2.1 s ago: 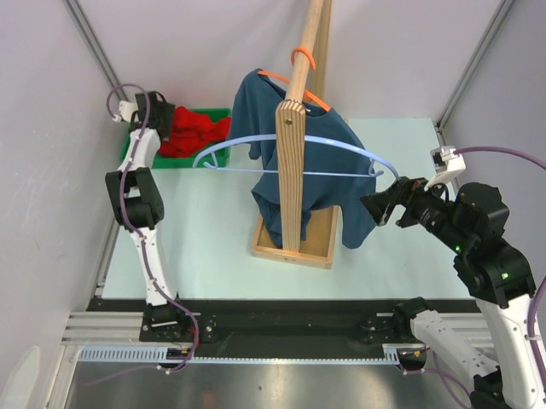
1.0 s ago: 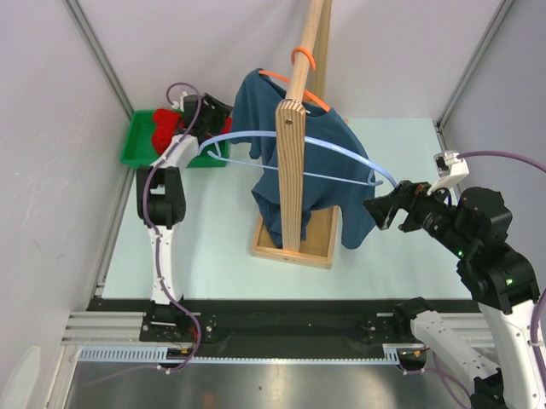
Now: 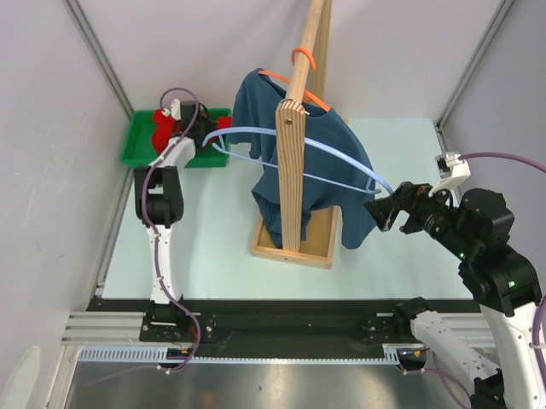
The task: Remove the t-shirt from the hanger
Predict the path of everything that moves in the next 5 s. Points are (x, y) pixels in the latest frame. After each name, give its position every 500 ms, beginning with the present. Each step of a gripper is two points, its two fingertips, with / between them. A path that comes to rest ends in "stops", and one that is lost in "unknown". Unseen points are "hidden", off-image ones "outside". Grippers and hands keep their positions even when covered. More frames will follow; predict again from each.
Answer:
dark blue t-shirt: (302, 158) (302, 158) (302, 158) (302, 157) (301, 155) (301, 156) (302, 156) (301, 154) (295, 143) (295, 159) (299, 184)
orange hanger: (298, 94) (298, 94) (298, 94) (298, 94) (298, 95) (298, 95) (298, 94) (296, 89) (283, 72) (281, 100) (286, 140)
red t-shirt: (185, 131) (175, 137) (170, 133) stops
robot's left gripper: (215, 126)/(215, 126) (167, 138)/(171, 129) (189, 165)/(198, 147) (230, 207)/(243, 195) (221, 222)/(235, 212) (219, 225)/(232, 216) (219, 226)/(232, 216) (215, 224)/(229, 214) (211, 225)/(225, 216) (198, 214)/(210, 205) (219, 199)/(227, 187)
robot's right gripper: (366, 201)/(395, 198) (367, 201)/(395, 197) (378, 191)/(410, 193) (374, 165)/(406, 165) (403, 156)/(438, 148) (351, 124)/(374, 115) (343, 144)/(358, 130) (339, 134)/(340, 133) (326, 95)/(328, 93) (319, 128)/(321, 126) (328, 167)/(330, 166)

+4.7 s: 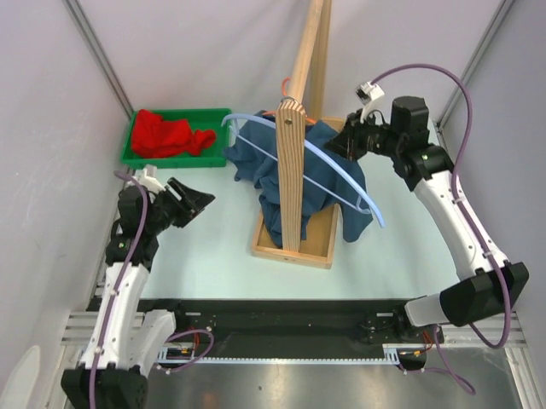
dark blue t-shirt: (299, 173) (299, 193) (299, 210) (295, 210) (296, 212) (297, 213) (296, 213) (302, 214) (314, 215) (310, 217) (299, 214)
orange hanger: (287, 124) (286, 154) (285, 183) (279, 193) (278, 193) (277, 192) (276, 190) (275, 189) (272, 186) (270, 183) (272, 173)
robot's left gripper: (204, 206)/(213, 197) (243, 195)/(249, 186) (261, 187)/(263, 182) (262, 178)/(265, 173) (271, 174)/(272, 172) (270, 173)/(270, 173) (269, 165)/(269, 165) (269, 165)/(269, 165) (258, 164)/(258, 164) (257, 159)/(257, 159) (252, 143)/(252, 143)
robot's right gripper: (325, 144)/(327, 143) (327, 185)/(329, 183) (315, 209)/(316, 207) (305, 213)/(307, 212) (305, 214)/(306, 212) (314, 233)/(331, 223) (328, 244)/(334, 243) (346, 226)/(346, 226) (403, 221)/(403, 221) (399, 241)/(399, 241) (364, 242)/(364, 242)

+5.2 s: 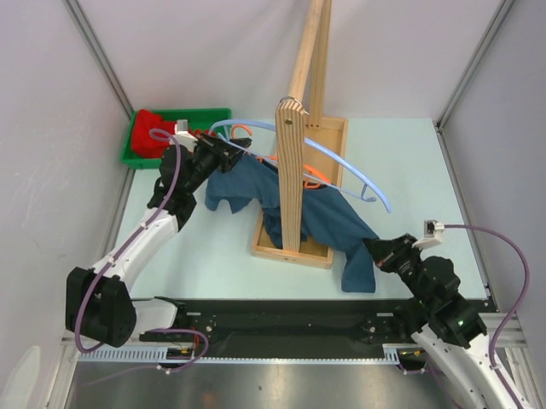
dark blue t-shirt: (293, 211) (292, 211) (291, 212) (293, 219) (294, 225) (295, 228) (295, 228) (296, 226) stops
orange hanger: (274, 166) (274, 166) (276, 169) (282, 182) (286, 195) (292, 199) (307, 194) (338, 168) (354, 97) (326, 83) (301, 61)
robot's left gripper: (249, 140)/(249, 140) (249, 140)/(249, 140) (250, 142)/(250, 142) (265, 154)/(265, 154) (278, 165)/(278, 165) (289, 166)/(289, 166) (286, 176)/(289, 171) (262, 205)/(269, 196) (250, 234)/(258, 226) (246, 236)/(255, 230) (245, 237)/(255, 231)
robot's right gripper: (365, 239)/(365, 239) (351, 239)/(351, 239) (335, 246)/(335, 246) (341, 213)/(356, 212) (331, 213)/(338, 209) (326, 219)/(330, 216) (345, 216)/(347, 215) (370, 200)/(372, 200) (387, 131)/(390, 130) (369, 102)/(371, 100) (337, 83)/(339, 81)

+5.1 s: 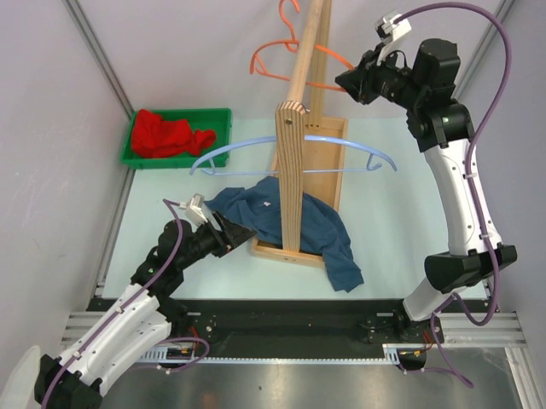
dark blue t-shirt: (293, 224) (293, 224) (293, 224) (293, 224) (294, 224) (291, 223) (275, 218) (232, 202) (184, 162) (144, 101) (172, 95)
orange hanger: (299, 58) (317, 57) (315, 62) (310, 60) (316, 67) stops
robot's left gripper: (245, 237)/(255, 231) (246, 238)/(256, 231) (245, 241)/(259, 232) (246, 245)/(262, 233) (251, 224)/(266, 209) (259, 207)/(264, 202) (236, 191)/(236, 191) (177, 179)/(177, 179) (136, 103)/(136, 103) outside (158, 25)/(158, 25)
robot's right gripper: (339, 78)/(341, 76) (359, 82)/(362, 80) (359, 90)/(363, 88) (375, 104)/(405, 103) (391, 161)/(419, 169) (390, 179)/(418, 186) (390, 181)/(418, 188) (386, 181)/(413, 187) (380, 179)/(408, 184) (374, 179)/(401, 183) (375, 181)/(402, 184)

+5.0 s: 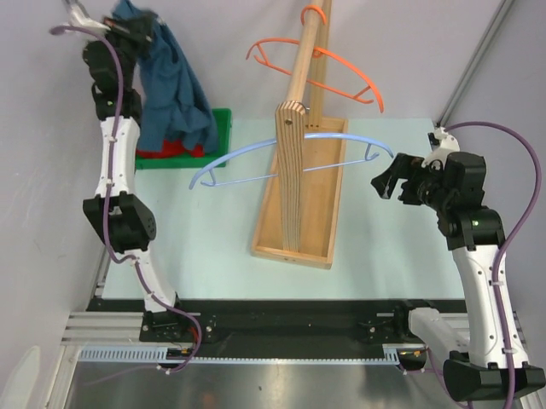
dark blue t-shirt: (170, 92) (196, 127) (205, 134) (207, 131) (203, 130) (202, 130) (202, 130) (200, 130) (186, 133) (185, 134) (179, 136)
red t-shirt: (168, 135) (168, 135) (168, 135) (168, 135) (168, 135) (168, 135) (168, 135) (166, 135) (153, 131) stops
robot's left gripper: (151, 13)/(151, 13) (184, 94)/(184, 94) (182, 133)/(182, 133) (198, 134)/(198, 134) (177, 141)/(177, 141) (164, 153)/(171, 135) (195, 121)/(195, 121) (218, 136)/(218, 136) (180, 148)/(180, 148) (188, 149)/(191, 138) (216, 159)/(223, 146)
robot's right gripper: (374, 181)/(402, 184) (373, 188)/(401, 192) (372, 192)/(399, 195) (372, 193)/(399, 197) (369, 194)/(396, 198) (368, 195)/(395, 199) (368, 199)/(395, 203) (370, 201)/(397, 206) (370, 201)/(397, 206) (369, 202)/(397, 206) (363, 211)/(388, 218)

